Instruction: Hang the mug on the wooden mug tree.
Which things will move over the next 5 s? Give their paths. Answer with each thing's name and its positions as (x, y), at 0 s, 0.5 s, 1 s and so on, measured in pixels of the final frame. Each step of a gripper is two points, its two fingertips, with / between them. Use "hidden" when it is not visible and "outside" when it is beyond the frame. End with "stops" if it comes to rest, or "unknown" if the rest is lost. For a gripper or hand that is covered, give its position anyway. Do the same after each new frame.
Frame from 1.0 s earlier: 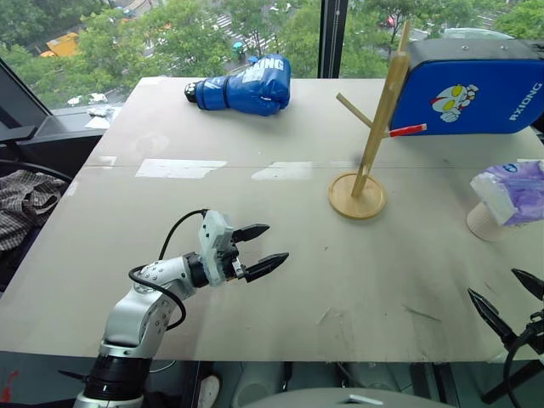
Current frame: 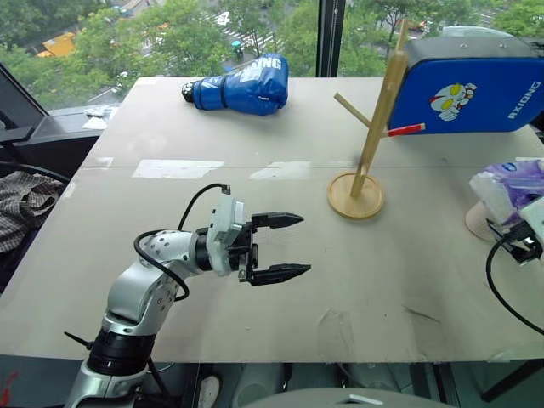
pale pink mug: (505, 211) (505, 211) (505, 211) (505, 211) (505, 211) (496, 209) (486, 204) (483, 205) (474, 190) (455, 165) (434, 153)
purple tissue pack: (515, 192) (535, 151) hidden hidden hidden hidden hidden hidden hidden hidden hidden
left gripper: (303, 218)/(311, 267) (304, 215)/(312, 263) (312, 206)/(319, 256) (312, 206)/(319, 254) (312, 206)/(319, 254) (311, 207)/(319, 255) (308, 206)/(314, 254) (306, 213)/(309, 265) (298, 206)/(303, 254) (283, 191)/(293, 235) (270, 186)/(282, 229)
right gripper: (486, 212)/(513, 197) outside outside outside outside (511, 216)/(527, 206) (493, 207)/(503, 199) (492, 206)/(501, 198) (485, 185)/(493, 178) (468, 153)/(473, 145) (443, 134)/(448, 126)

